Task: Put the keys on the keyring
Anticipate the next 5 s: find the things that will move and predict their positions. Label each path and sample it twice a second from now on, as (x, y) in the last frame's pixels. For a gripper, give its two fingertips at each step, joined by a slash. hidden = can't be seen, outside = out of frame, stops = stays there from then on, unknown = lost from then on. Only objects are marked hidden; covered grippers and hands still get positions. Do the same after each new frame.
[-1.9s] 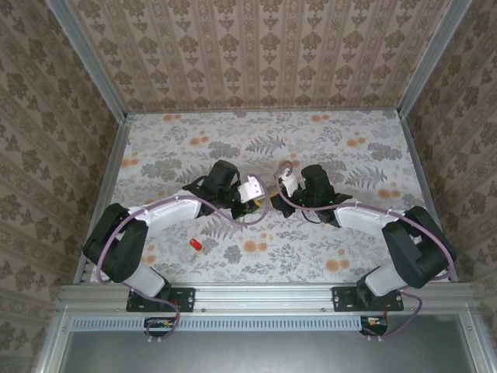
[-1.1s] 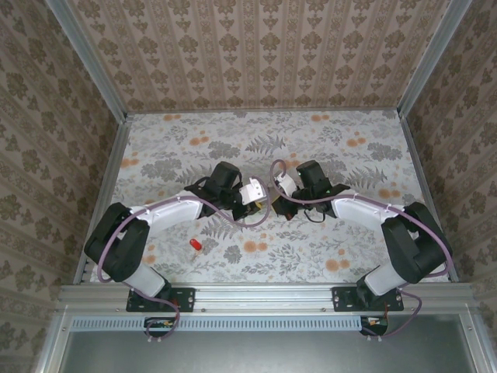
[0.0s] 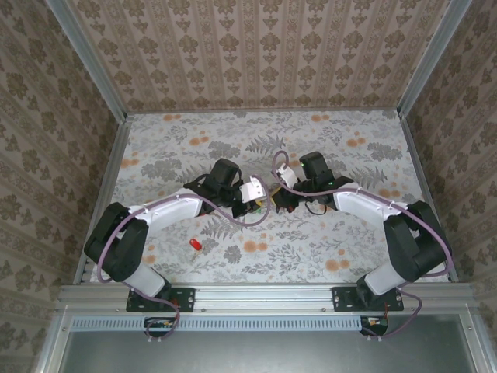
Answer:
metal keyring with green tag: (266, 204) (265, 200) (263, 195) (262, 200) (263, 203) (264, 203) (264, 201) (260, 200) (261, 200) (261, 197) (262, 193)
robot's left gripper: (261, 203)/(261, 205) (259, 198)/(260, 199) (253, 180)/(255, 188) (264, 178)/(265, 185) (272, 192)/(272, 197) (275, 194)/(275, 195) (276, 195)/(276, 195) (271, 191)/(271, 191) (269, 188)/(270, 192) (255, 183)/(256, 189) (264, 191)/(265, 194)
robot's right gripper: (270, 199)/(270, 199) (267, 191)/(267, 190) (270, 193)/(270, 193) (272, 193)/(272, 193) (275, 193)/(275, 192) (277, 192)/(277, 192) (277, 195)/(278, 191) (275, 193)/(276, 189) (274, 190)/(274, 190) (273, 193)/(273, 192) (268, 189)/(268, 188)

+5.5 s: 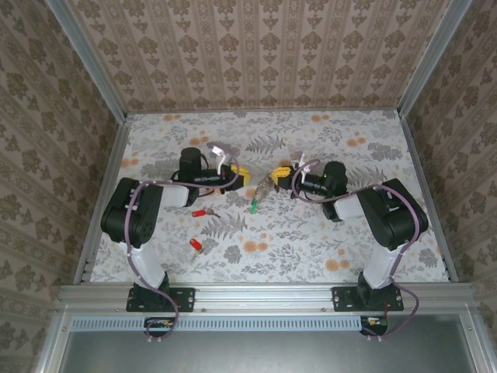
metal keyring with green tag: (262, 190) (261, 189) (267, 203) (265, 206) (264, 205) (264, 205) (262, 204) stops
robot's left gripper: (248, 174)/(250, 178) (251, 165)/(252, 170) (266, 182)/(267, 190) (263, 190)/(264, 197) (261, 185)/(263, 191) (262, 187)/(263, 190) (263, 190)/(263, 190) (259, 192)/(259, 192) stops
robot's right gripper: (271, 174)/(271, 174) (269, 172)/(270, 172) (267, 182)/(267, 182) (269, 187)/(269, 186) (268, 187)/(269, 187) (268, 188)/(268, 188) (267, 188)/(267, 188) (268, 194)/(269, 188) (267, 199)/(268, 192) (265, 194)/(265, 187) (264, 195)/(264, 190)

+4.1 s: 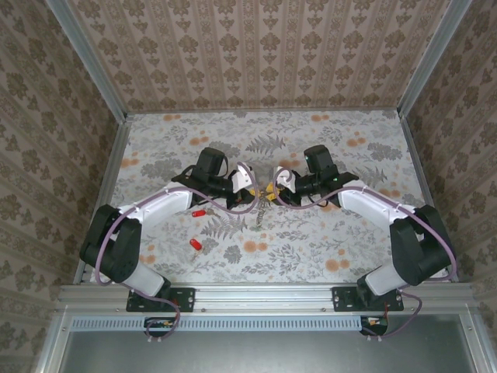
metal keyring with green tag: (261, 208) (261, 208) (260, 207) (260, 206) (258, 203) (257, 202) (257, 202) (259, 203) (252, 184) (242, 172) (238, 172)
robot's left gripper: (259, 196)/(259, 196) (259, 196)/(259, 196) (259, 195)/(259, 195) (255, 187)/(257, 193) (258, 183)/(259, 190) (259, 184)/(260, 189) (260, 188)/(260, 189) (260, 188)/(260, 188) (247, 167)/(247, 167) (238, 161)/(238, 161) (236, 161)/(236, 161)
robot's right gripper: (267, 197)/(267, 191) (264, 193)/(264, 186) (264, 194)/(264, 191) (265, 191)/(265, 190) (263, 188)/(263, 188) (262, 188)/(263, 188) (263, 188)/(263, 187) (264, 190)/(265, 184) (250, 222)/(250, 216) (212, 253)/(211, 244) (203, 252)/(204, 243)

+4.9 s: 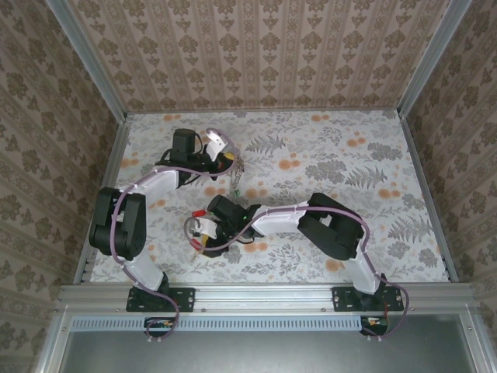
metal keyring with green tag: (238, 172) (238, 172) (238, 172) (238, 172) (252, 196) (261, 205) stops
key with red tag: (196, 246) (198, 247) (200, 249) (202, 250) (261, 202) (273, 202) (269, 202) (267, 203) (266, 202) (267, 200) (269, 199)
robot's left gripper: (236, 161)/(236, 161) (236, 161)/(236, 161) (236, 161)/(236, 161) (236, 163)/(236, 163) (255, 183)/(255, 183) (264, 196)/(264, 196) stops
robot's right gripper: (203, 252)/(204, 243) (202, 250)/(203, 243) (203, 251)/(203, 249) (212, 249)/(212, 248) (267, 201)/(268, 200) (277, 198)/(278, 198) (269, 195)/(269, 195) (267, 195)/(268, 194) (267, 193)/(267, 192) stops

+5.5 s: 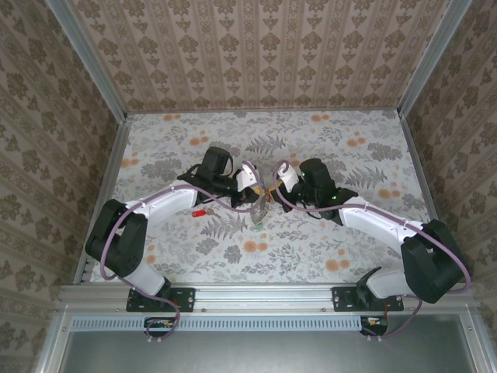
robot's right gripper: (271, 190)/(271, 190) (272, 193)/(275, 190) (277, 193)/(282, 186) (272, 200)/(274, 190) (271, 196)/(272, 190) (272, 195)/(272, 195) stops

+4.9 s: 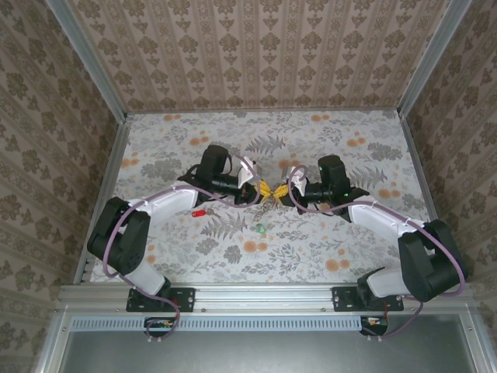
robot's left gripper: (269, 192)/(269, 196) (273, 192)/(273, 198) (273, 194)/(273, 199) (273, 197)/(273, 197) (273, 196)/(273, 196) (270, 195)/(270, 195) (269, 192)/(269, 192) (269, 192)/(269, 196) (268, 191)/(268, 198) (261, 185)/(262, 193) (265, 189)/(265, 197)

